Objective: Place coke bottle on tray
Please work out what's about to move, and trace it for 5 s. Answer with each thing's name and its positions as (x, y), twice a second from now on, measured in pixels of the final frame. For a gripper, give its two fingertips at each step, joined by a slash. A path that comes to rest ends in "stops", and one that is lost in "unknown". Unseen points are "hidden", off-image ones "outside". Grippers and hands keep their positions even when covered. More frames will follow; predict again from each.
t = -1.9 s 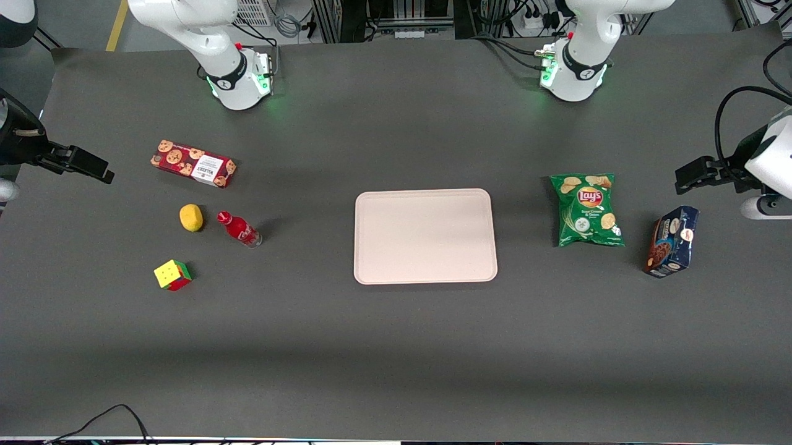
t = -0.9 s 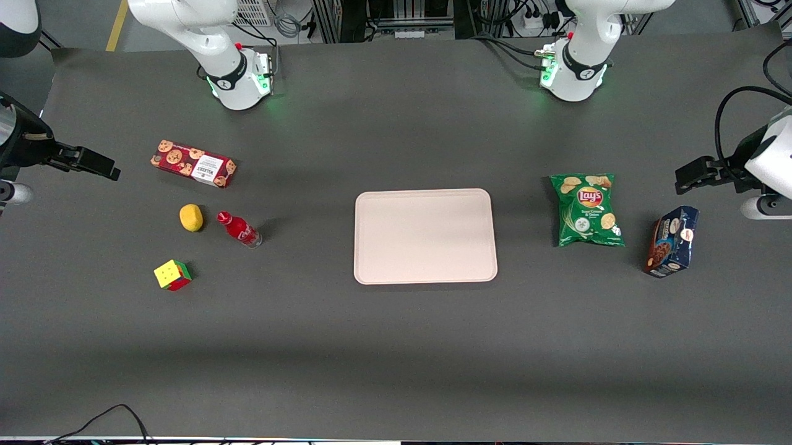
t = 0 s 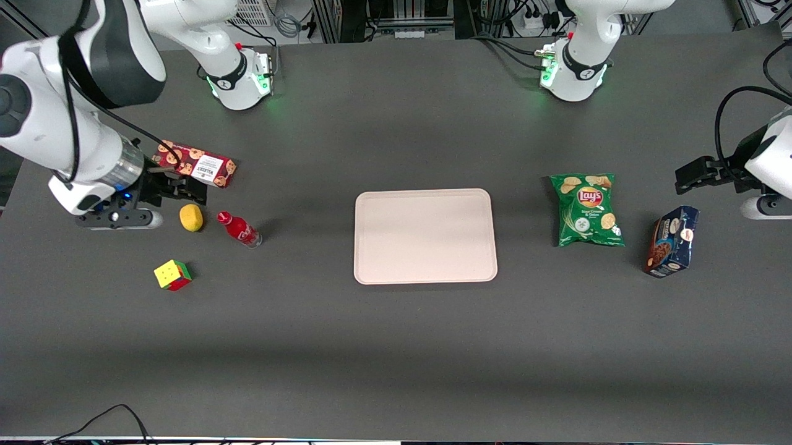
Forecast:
red coke bottle: (240, 229) (240, 229) (240, 229) (240, 229) (240, 229) (240, 229) (240, 229) (244, 231) (236, 228) (232, 219) (265, 208)
gripper: (162, 203)/(204, 202) (190, 228)/(227, 223) (201, 229)/(237, 224) (207, 223)/(242, 218) (211, 222)/(244, 217) (213, 223)/(246, 217) (218, 224)/(246, 219) (227, 224)/(244, 221) (228, 225)/(246, 221) (195, 208)/(216, 202) (252, 187)/(275, 182)

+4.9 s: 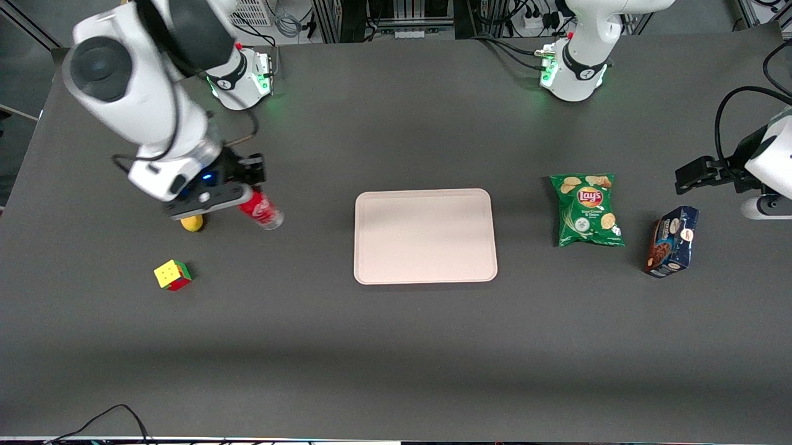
red coke bottle: (257, 206) (315, 215) (352, 222) (358, 227) (365, 232) stops
gripper: (238, 193)/(261, 187) (318, 184)/(340, 180) (345, 222)/(364, 218) (352, 230)/(370, 226) (356, 231)/(374, 227) (357, 232)/(375, 228) (358, 232)/(375, 229) (349, 234)/(384, 227) (338, 228)/(376, 221) (250, 181)/(297, 175) (190, 189)/(234, 189)

